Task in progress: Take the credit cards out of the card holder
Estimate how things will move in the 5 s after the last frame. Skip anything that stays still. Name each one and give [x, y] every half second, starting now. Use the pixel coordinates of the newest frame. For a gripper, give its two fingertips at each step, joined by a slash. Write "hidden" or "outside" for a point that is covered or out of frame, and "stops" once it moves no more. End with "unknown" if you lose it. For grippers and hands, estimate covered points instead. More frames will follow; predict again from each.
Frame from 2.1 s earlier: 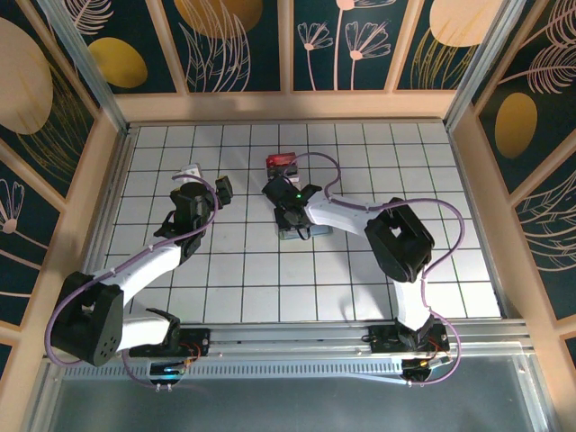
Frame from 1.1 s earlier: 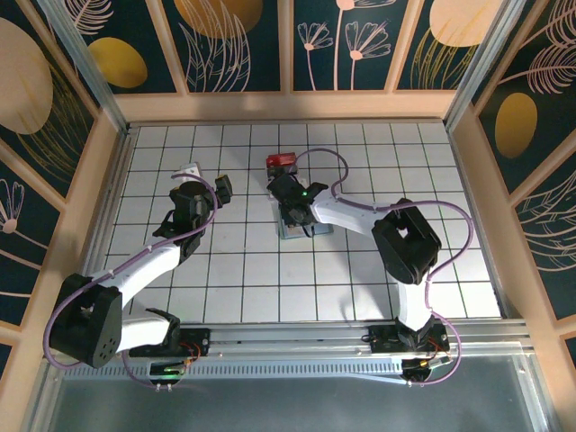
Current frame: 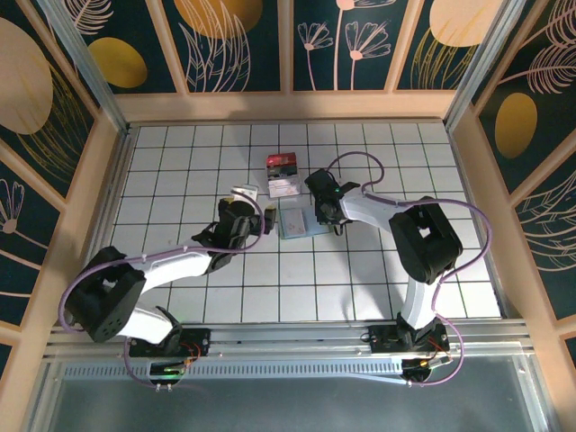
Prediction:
robot's left gripper: [236, 201]/[267, 207] [250, 206]/[280, 215] [251, 210]/[280, 218] [250, 212]/[279, 219] [249, 215]/[278, 221] [249, 216]/[278, 222] [248, 215]/[277, 222] [244, 216]/[273, 224] stops
robot's right gripper: [330, 216]/[336, 216] [329, 212]/[334, 212] [316, 202]/[321, 203] [303, 210]/[307, 211] [299, 215]/[304, 215] [300, 220]/[306, 221] [299, 220]/[304, 222] [295, 222]/[299, 224] stops

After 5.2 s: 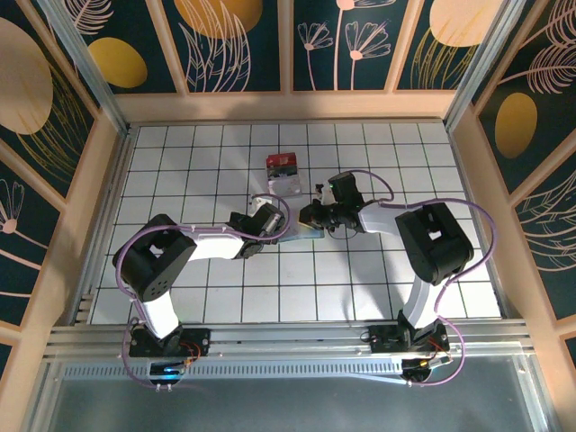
pale pink credit card: [291, 223] [291, 223] [291, 223] [291, 223] [291, 223] [291, 223] [291, 223] [292, 223] [294, 222] [296, 221] [304, 216]
robot's left gripper: [241, 219]/[270, 225] [240, 218]/[270, 225] [248, 208]/[278, 214] [248, 214]/[277, 220] stops

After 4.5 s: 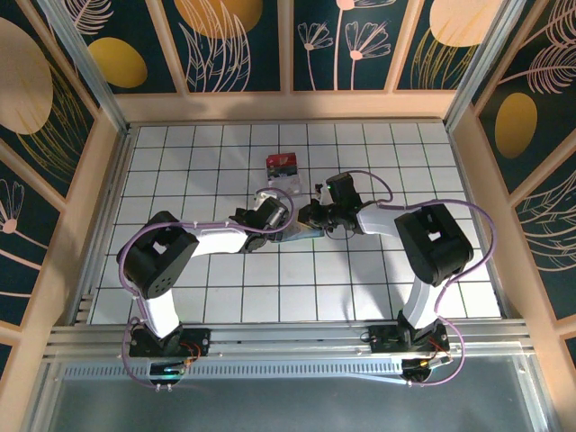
pale pink credit card: [296, 221] [304, 216] [308, 210] [303, 207] [295, 207] [291, 203] [288, 198] [283, 190] [274, 176] [276, 172] [288, 166]
robot's left gripper: [247, 216]/[276, 222] [247, 216]/[276, 222] [248, 208]/[278, 213] [256, 185]/[284, 187] [270, 186]/[288, 190] [283, 193]/[292, 197] [290, 192]/[290, 192] [271, 182]/[271, 182] [266, 175]/[266, 175] [265, 174]/[266, 174] [246, 152]/[272, 163]
robot's right gripper: [297, 220]/[298, 220] [308, 216]/[308, 216] [311, 208]/[312, 208] [305, 203]/[305, 203] [298, 203]/[298, 203] [296, 199]/[296, 199] [297, 194]/[298, 194] [306, 192]/[311, 194] [280, 187]/[284, 188] [277, 180]/[277, 180] [295, 171]/[295, 171]

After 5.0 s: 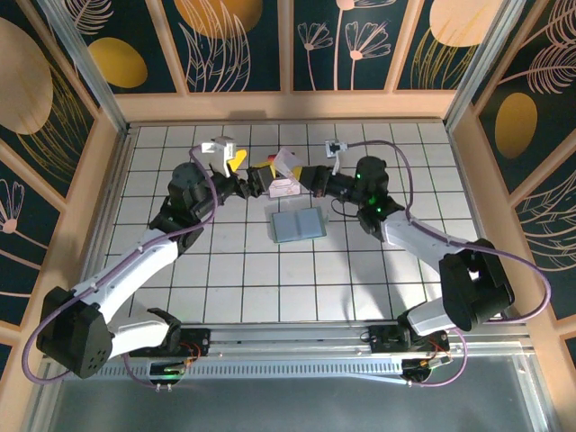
pale pink credit card: [288, 166] [291, 191] [290, 203] [289, 205] [289, 206] [287, 203] [288, 194] [286, 184] stops
robot's left gripper: [246, 153]/[272, 163] [271, 153]/[286, 177] [284, 180]/[287, 198] [286, 190]/[287, 202] [287, 200]/[287, 203] [286, 202]/[286, 202] [281, 196]/[281, 196] [280, 183]/[280, 183] [281, 178]/[281, 178] [280, 179]/[280, 179] [276, 178]/[277, 187]
robot's right gripper: [295, 171]/[295, 171] [296, 193]/[296, 193] [297, 204]/[297, 203] [297, 206]/[297, 206] [296, 207]/[296, 207] [298, 207]/[305, 197] [315, 185]/[333, 176] [332, 170]/[353, 168] stops

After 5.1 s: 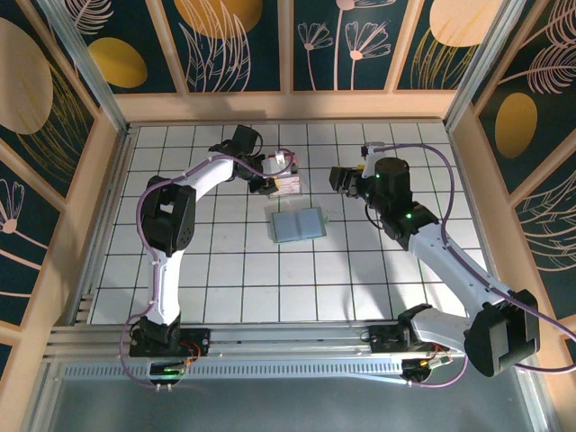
robot's left gripper: [276, 178]/[277, 187] [274, 172]/[276, 182] [262, 155]/[268, 170] [227, 147]/[256, 166] [185, 176]/[218, 171] [181, 181]/[214, 172] [182, 181]/[214, 173] [182, 181]/[215, 173] [184, 180]/[217, 173] [192, 179]/[226, 176] [238, 201]/[269, 207]
robot's right gripper: [335, 169]/[357, 168] [334, 169]/[356, 168] [323, 178]/[346, 176] [302, 203]/[321, 201] [279, 227]/[293, 224] [278, 234]/[294, 230] [281, 232]/[288, 230] [281, 227]/[293, 225] [285, 224]/[295, 222] [302, 214]/[313, 213] [321, 219]/[327, 219]

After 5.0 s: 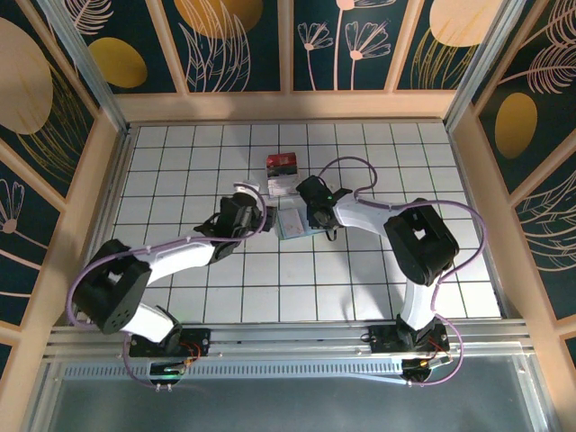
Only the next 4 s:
robot's left gripper: [238, 200]/[269, 207] [248, 208]/[277, 216] [245, 211]/[274, 220] [244, 212]/[272, 221] [243, 212]/[272, 220] [248, 200]/[277, 206] [245, 209]/[274, 215] stops
robot's right gripper: [320, 219]/[327, 219] [319, 216]/[325, 216] [302, 206]/[307, 207] [298, 214]/[304, 215] [299, 216]/[305, 217] [299, 212]/[304, 213] [293, 216]/[299, 216] [294, 217]/[301, 218] [295, 218]/[303, 219]

